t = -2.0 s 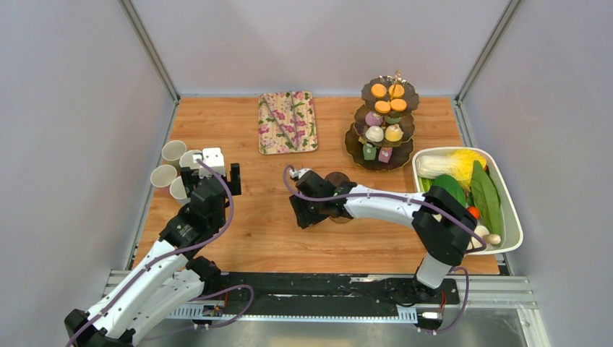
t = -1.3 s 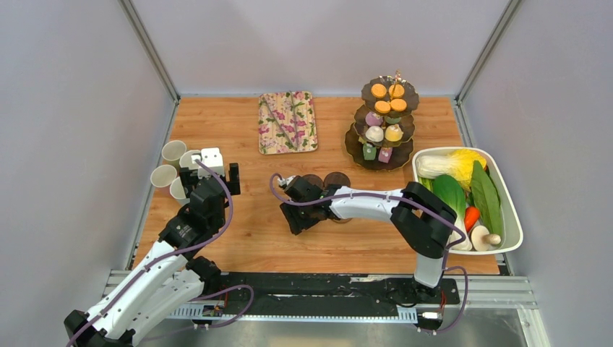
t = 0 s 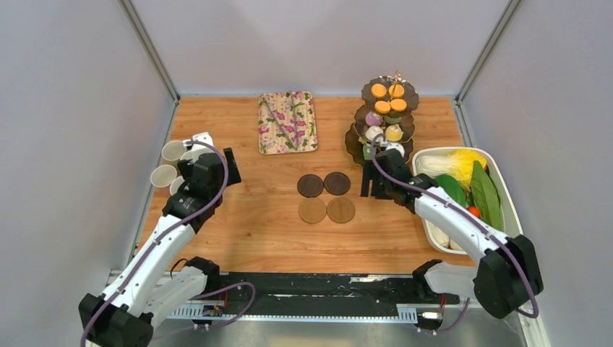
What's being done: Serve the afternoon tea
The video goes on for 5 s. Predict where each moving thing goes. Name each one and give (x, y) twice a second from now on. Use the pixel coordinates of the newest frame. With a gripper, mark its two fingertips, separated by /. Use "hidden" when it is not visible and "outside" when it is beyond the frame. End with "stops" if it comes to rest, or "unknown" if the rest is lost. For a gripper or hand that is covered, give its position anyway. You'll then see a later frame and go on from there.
light blue mug: (186, 192) hidden (186, 192) (186, 192) (186, 192) (190, 203) (214, 200) hidden (303, 170) (318, 170) (333, 167)
robot's left gripper: (201, 175)/(230, 167) (191, 204)/(213, 185) (194, 201)/(208, 178) (196, 201)/(206, 179) (195, 201)/(199, 189) (195, 213)/(196, 209) (218, 210)/(221, 206) (258, 175)/(263, 175) (293, 180)/(296, 183) (308, 178)/(311, 181) (320, 177)/(323, 180)
robot's right gripper: (362, 189)/(384, 191) (371, 179)/(399, 183) (366, 180)/(394, 181) (364, 180)/(392, 179) (362, 181)/(391, 179) (361, 180)/(390, 178) (361, 179)/(390, 177) (369, 175)/(399, 175) (385, 170)/(415, 172) (389, 169)/(421, 173) (397, 171)/(429, 175)

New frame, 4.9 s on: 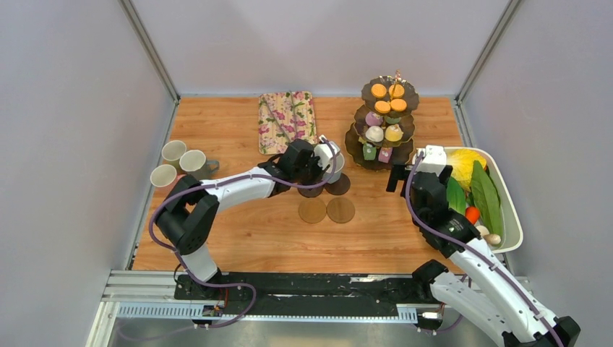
robot's left gripper: (319, 175)/(322, 178) (327, 179)/(329, 182) (328, 180)/(331, 183) (328, 179)/(332, 184) (327, 177)/(334, 184) (327, 180)/(331, 183) (327, 181)/(331, 184) (326, 182)/(331, 187) (316, 174)/(333, 187) (259, 158)/(286, 156) (208, 174)/(226, 155)

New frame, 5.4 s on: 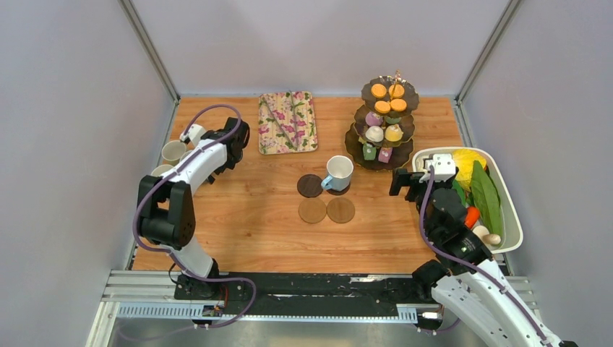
grey mug: (197, 166) (197, 166) (198, 166) hidden (266, 156) (288, 162) (305, 172) stops
robot's left gripper: (202, 177)/(216, 157) (203, 176)/(211, 160) (212, 176)/(214, 171) (218, 182)/(220, 179) (250, 175)/(254, 174) (289, 187)/(292, 189) (296, 186)/(299, 188) (299, 185)/(302, 187) stops

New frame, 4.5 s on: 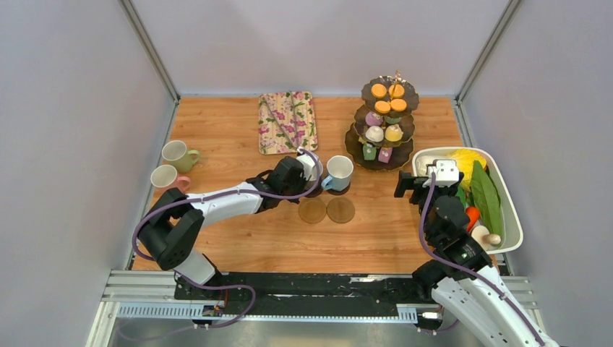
pink mug: (169, 181) (169, 181) (169, 181) (169, 181) (169, 181) (169, 181) (169, 181) (169, 181) hidden hidden (265, 172)
robot's left gripper: (298, 188)/(302, 191) (298, 188)/(304, 192) (295, 184)/(307, 191) (277, 173)/(297, 182) (218, 168)/(247, 162) (182, 186)/(203, 166) (179, 191)/(191, 171) (181, 189)/(185, 181) (186, 201)/(188, 198) (213, 198)/(216, 196) (251, 189)/(255, 190)

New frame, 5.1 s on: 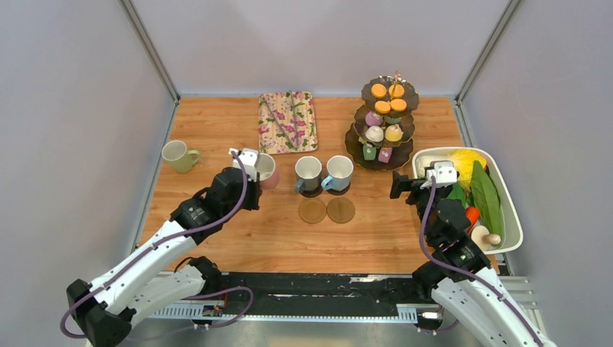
pink mug: (265, 172) (312, 187) (335, 195) (338, 197) (341, 200) stops
robot's left gripper: (257, 189)/(261, 190) (303, 204)/(305, 206) (326, 208)/(329, 211) (330, 215)/(332, 217) (332, 213)/(334, 215) (325, 207)/(341, 219) (310, 182)/(332, 193) (235, 152)/(263, 145) (201, 160)/(220, 142) (191, 162)/(204, 143) (191, 163)/(195, 158)

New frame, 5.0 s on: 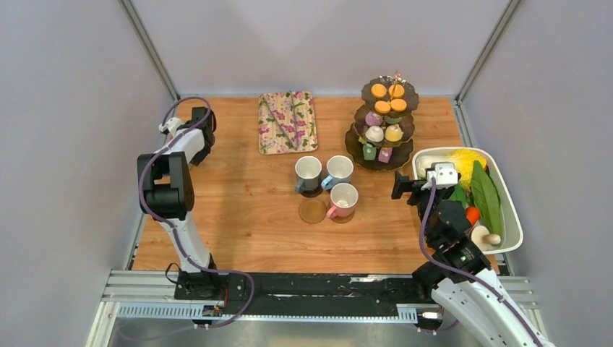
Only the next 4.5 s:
green mug: hidden hidden (234, 164) (266, 181) (297, 197) (307, 201) (311, 202) stops
robot's left gripper: (191, 163)/(195, 157) (195, 171)/(198, 169) (225, 181)/(229, 180) (256, 200)/(259, 201) (283, 214)/(286, 216) (298, 213)/(301, 215) (301, 215)/(304, 217) (299, 217)/(304, 221) (294, 211)/(310, 223) (271, 176)/(298, 186)

